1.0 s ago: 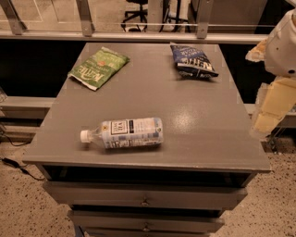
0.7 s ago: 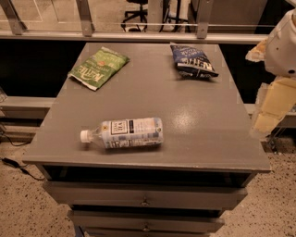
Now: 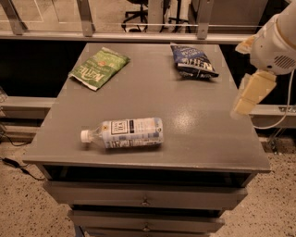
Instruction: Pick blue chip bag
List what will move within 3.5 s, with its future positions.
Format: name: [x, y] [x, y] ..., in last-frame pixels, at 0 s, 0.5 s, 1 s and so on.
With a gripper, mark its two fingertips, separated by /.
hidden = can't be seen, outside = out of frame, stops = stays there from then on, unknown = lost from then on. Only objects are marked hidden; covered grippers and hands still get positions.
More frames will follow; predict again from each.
robot gripper: [236, 115]/[237, 49] [218, 96]/[227, 37] [210, 87]/[224, 32] [205, 82]/[222, 32] [199, 78]/[221, 34] [188, 78]/[209, 42] [185, 74]/[200, 48] [185, 70]/[197, 51]

